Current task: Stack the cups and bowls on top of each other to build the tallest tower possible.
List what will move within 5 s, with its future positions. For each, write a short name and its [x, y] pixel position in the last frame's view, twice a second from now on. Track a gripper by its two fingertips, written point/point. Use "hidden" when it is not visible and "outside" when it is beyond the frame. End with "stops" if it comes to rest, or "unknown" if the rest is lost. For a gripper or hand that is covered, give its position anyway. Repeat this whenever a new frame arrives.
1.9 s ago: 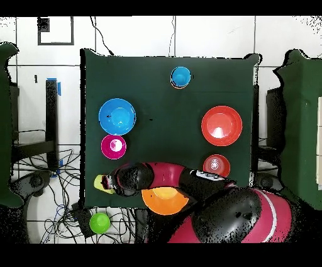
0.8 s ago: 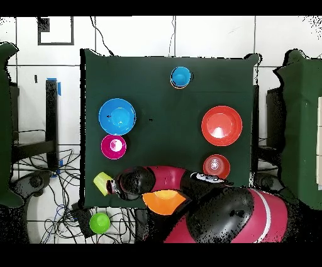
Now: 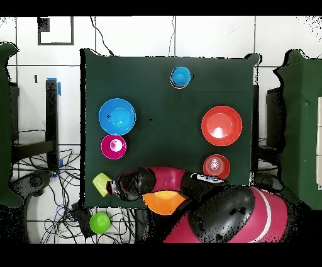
gripper: [109, 188]/[118, 186] [109, 188]/[118, 186] [109, 193]/[118, 191] [107, 199]/[116, 197] [104, 201]/[113, 200] [102, 200]/[111, 198] [102, 198]/[111, 196] [103, 196]/[112, 195] [102, 195]/[111, 193] [101, 193]/[110, 191] [101, 188]/[110, 187]

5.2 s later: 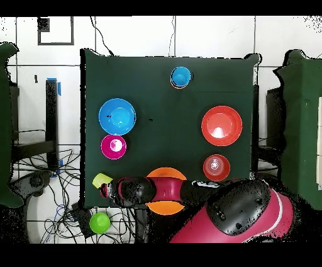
yellow-green cup: [104, 183] [104, 183] [104, 183] [104, 183] [103, 183] [104, 183] [107, 179] [110, 174] hidden hidden hidden
gripper: [101, 188]/[110, 186] [101, 188]/[110, 186] [102, 185]/[110, 183] [102, 182]/[110, 180] [98, 182]/[99, 182] [98, 182]/[98, 182] [99, 178]/[99, 178] [101, 173]/[101, 173] [105, 169]/[105, 169] [108, 168]/[108, 168] [113, 156]/[113, 156]

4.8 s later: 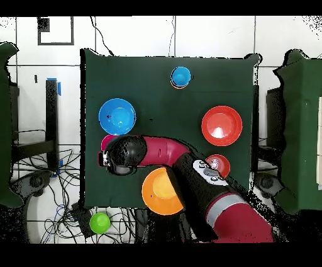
yellow-green cup: hidden hidden [136, 137] [152, 119] [165, 101] [173, 92] [178, 88] hidden hidden hidden hidden
gripper: [111, 161]/[111, 161] [116, 147]/[116, 147] [130, 132]/[130, 132] [146, 114]/[146, 114] [160, 96]/[160, 96] [167, 84]/[167, 84] [170, 82]/[170, 82] [172, 73]/[172, 73] [178, 61]/[178, 61] [182, 62]/[182, 62] [180, 63]/[180, 63]

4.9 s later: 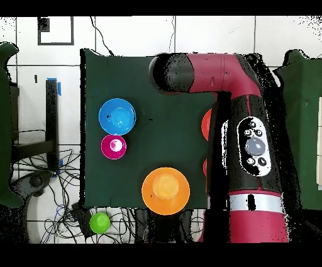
yellow-green cup: hidden [190, 62] [190, 62] [190, 61] [190, 58] [187, 57] [185, 60] stops
gripper: [181, 64]/[181, 64] [180, 62]/[180, 62] [180, 62]/[180, 62] [179, 61]/[179, 61] [179, 56]/[179, 56] [176, 56]/[176, 56] [174, 59]/[174, 59] [173, 61]/[173, 61] [173, 59]/[173, 59] stops

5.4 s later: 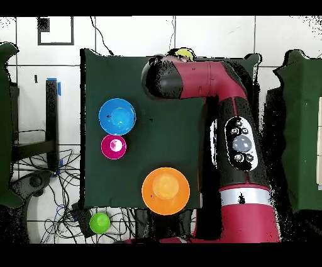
gripper: [171, 59]/[171, 59] [172, 60]/[172, 60] [171, 62]/[171, 62] [172, 62]/[172, 62] [176, 62]/[176, 62] [173, 63]/[184, 62] [172, 63]/[184, 63] [172, 63]/[184, 63] [168, 63]/[180, 63] [165, 65]/[177, 64] [165, 64]/[177, 63]

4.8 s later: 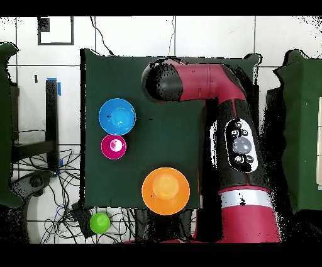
gripper: [165, 64]/[177, 63] [165, 66]/[177, 66] [165, 72]/[177, 71] [167, 71]/[178, 71] [173, 75]/[185, 74] [178, 79]/[189, 79] [177, 79]/[189, 79] [177, 79]/[188, 79] [176, 79]/[188, 79] [176, 78]/[187, 78] [174, 81]/[185, 80]

